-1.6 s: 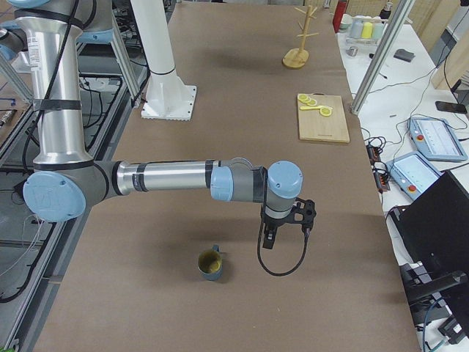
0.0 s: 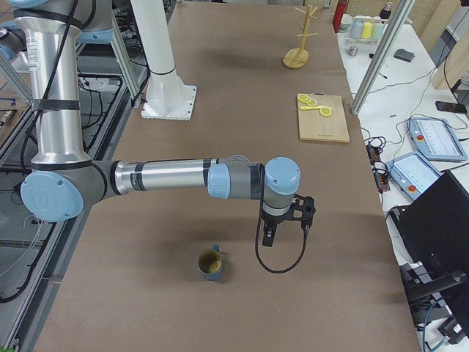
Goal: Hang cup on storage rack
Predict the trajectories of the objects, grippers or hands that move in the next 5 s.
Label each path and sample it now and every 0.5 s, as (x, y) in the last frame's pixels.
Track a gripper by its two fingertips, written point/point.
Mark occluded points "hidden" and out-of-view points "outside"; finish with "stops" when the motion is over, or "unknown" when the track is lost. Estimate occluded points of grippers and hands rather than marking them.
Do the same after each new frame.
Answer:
blue cup with yellow interior: (210, 265) (210, 265) (210, 265) (210, 265) (210, 265) (210, 265) (210, 265) (212, 264) (213, 262) (215, 261) (260, 216)
robot's right gripper: (272, 214)/(268, 240) (268, 216)/(264, 242) (241, 225)/(234, 251) (211, 238)/(200, 264) (208, 257)/(196, 282) (212, 270)/(199, 296) (213, 266)/(200, 292) (213, 262)/(201, 288) (210, 264)/(200, 285) (210, 270)/(209, 272) (255, 243)/(255, 244)

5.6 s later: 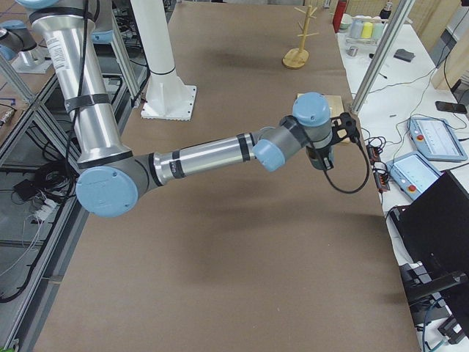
blue cup with yellow interior: (320, 156) (300, 135) (279, 113) (262, 96) (255, 97) stops
robot's right gripper: (323, 160)/(323, 161) (302, 101)/(303, 101) (274, 96)/(274, 96) (267, 95)/(267, 95) (259, 97)/(259, 97) (254, 95)/(255, 95) (250, 91)/(257, 94) (253, 85)/(267, 91) (265, 88)/(279, 98) (281, 106)/(292, 120) (291, 122)/(299, 139)

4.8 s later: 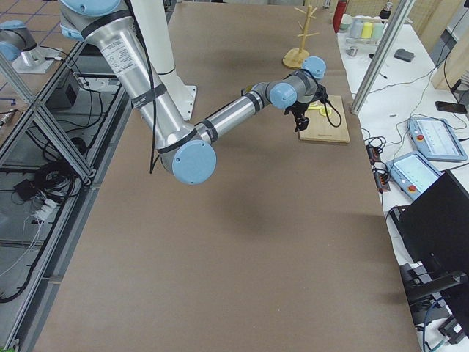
robot's left gripper: outside outside (263, 30)/(256, 34) (251, 56)/(244, 61) (239, 73)/(232, 79) (236, 80)/(229, 86) (236, 84)/(229, 90) (236, 87)/(232, 91) (239, 87)/(238, 88) (242, 84)/(238, 88) (243, 82)/(237, 88)
robot's right gripper: (286, 115)/(296, 131) (297, 137)/(303, 155) (300, 147)/(305, 165) (297, 142)/(301, 158) (296, 141)/(300, 157) (295, 138)/(298, 155) (295, 138)/(298, 154) stops

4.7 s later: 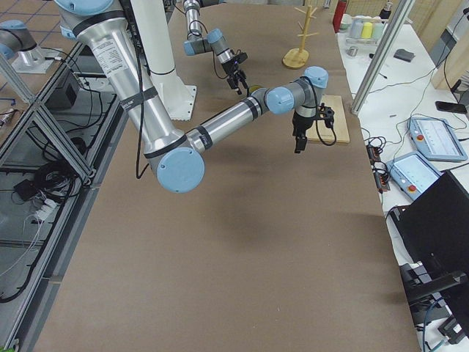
blue cup with yellow interior: (254, 98) (254, 98) (254, 98) (255, 97) (257, 97) (261, 93) (273, 79) (286, 64) (301, 48) (312, 34) (316, 24)
robot's left gripper: (242, 84)/(238, 88) (244, 81)/(238, 88) (249, 78)/(243, 85) (247, 84)/(242, 88) (247, 86)/(244, 88) (250, 84)/(248, 85) (260, 73)/(259, 74) (275, 55)/(276, 53) (289, 41)/(290, 38) (301, 23)/(302, 19) (304, 15)/(305, 11)
robot's right gripper: (294, 136)/(297, 152) (293, 136)/(296, 152) (293, 136)/(295, 152) (292, 136)/(294, 152) (292, 136)/(294, 152) (292, 136)/(294, 152) (292, 135)/(294, 151) (292, 132)/(294, 148) (292, 129)/(294, 144) stops

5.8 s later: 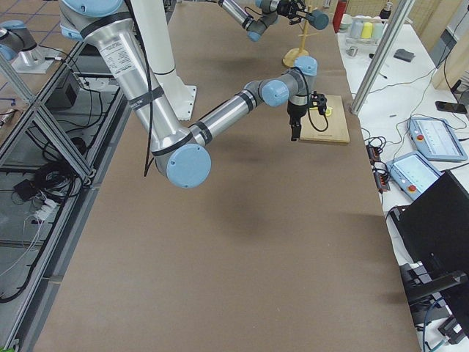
robot's left gripper: (306, 11)/(307, 7) (304, 12)/(306, 8) (301, 12)/(303, 8) (301, 11)/(302, 8) (301, 10)/(302, 7) (300, 10)/(302, 7) (298, 14)/(303, 2) (293, 8)/outside outside outside outside
robot's right gripper: (291, 125)/(293, 140) (291, 125)/(293, 140) (291, 125)/(293, 140) (289, 124)/(291, 138) (288, 124)/(290, 138) (288, 124)/(289, 138) (288, 124)/(289, 138) (289, 125)/(291, 140) (291, 131)/(292, 146) (292, 151)/(294, 168) (289, 173)/(291, 191)

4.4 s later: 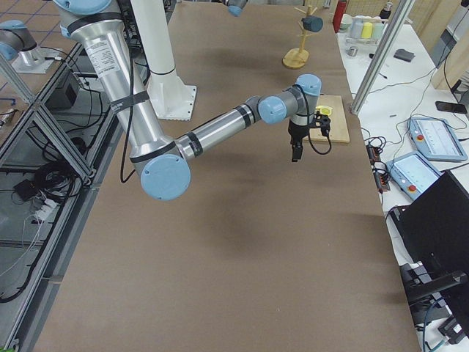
robot's right gripper: (292, 144)/(294, 161) (290, 169)/(292, 187) (284, 186)/(287, 205) (281, 200)/(284, 221) (273, 213)/(275, 237) (268, 217)/(269, 242) (267, 215)/(266, 240) (269, 209)/(268, 234) stops

